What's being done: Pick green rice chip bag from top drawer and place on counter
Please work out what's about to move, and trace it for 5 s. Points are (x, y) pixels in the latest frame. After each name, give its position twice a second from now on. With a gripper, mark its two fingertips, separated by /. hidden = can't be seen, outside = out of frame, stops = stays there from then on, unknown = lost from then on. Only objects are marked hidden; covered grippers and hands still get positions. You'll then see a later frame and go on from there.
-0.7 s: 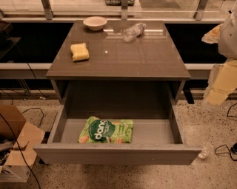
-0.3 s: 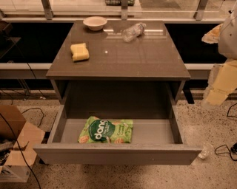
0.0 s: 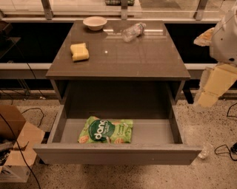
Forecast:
robot gripper with yellow fingers: (198, 110)/(194, 42) (174, 115)/(175, 53) (151, 123)/(156, 69) (143, 125)/(147, 73) (131, 129)/(134, 81) (120, 133)/(123, 91) (115, 135)/(118, 97) (115, 141)/(122, 106) (116, 144)/(122, 114) (116, 144)/(121, 121) (115, 138)/(119, 125)

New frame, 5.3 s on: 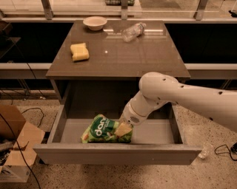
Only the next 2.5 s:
green rice chip bag: (107, 130) (110, 122) (119, 106) (134, 84) (144, 60) (137, 54)
robot gripper with yellow fingers: (115, 134)/(118, 128) (120, 125)/(122, 118) (130, 110)/(133, 101) (147, 86)/(150, 77) (157, 62)/(161, 51) (148, 55)/(152, 45)

